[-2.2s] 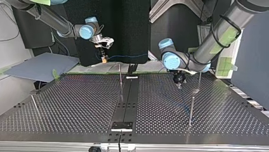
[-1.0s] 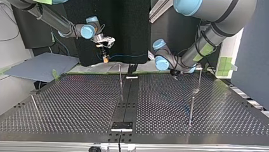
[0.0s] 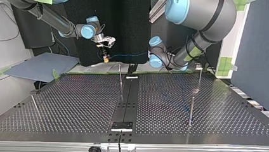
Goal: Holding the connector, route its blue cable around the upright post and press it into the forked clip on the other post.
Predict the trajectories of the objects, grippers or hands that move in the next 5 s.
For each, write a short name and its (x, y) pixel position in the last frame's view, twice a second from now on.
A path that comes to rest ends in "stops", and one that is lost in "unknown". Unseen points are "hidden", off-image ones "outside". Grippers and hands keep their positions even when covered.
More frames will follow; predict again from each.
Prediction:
robot's left gripper: (173, 70) (172, 67) (167, 62) (160, 62) (156, 60) (152, 61) (145, 63) (138, 64) (134, 62) stops

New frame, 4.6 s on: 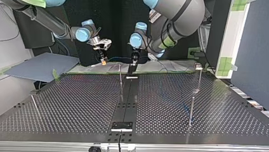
robot's left gripper: (134, 62) (133, 63) (134, 65) (135, 65) (132, 66) (132, 65) (130, 65) (129, 65) (130, 65) (130, 69) (130, 72)
robot's right gripper: (105, 62) (103, 62) (100, 64) (100, 64) (99, 64) (99, 64) (97, 64) (97, 64) (97, 64) (96, 65) (94, 66)

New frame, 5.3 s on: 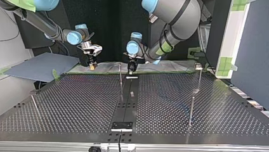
robot's left gripper: (130, 73) (131, 74) (130, 72) (126, 68) (125, 68) (125, 64) (123, 63) (123, 63) (122, 62) (120, 61) (127, 63)

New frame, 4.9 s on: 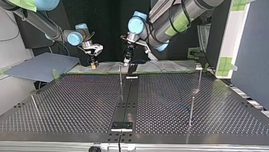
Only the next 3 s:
robot's left gripper: (125, 63) (131, 60) (136, 54) (140, 49) (145, 43) (152, 38) (155, 34)

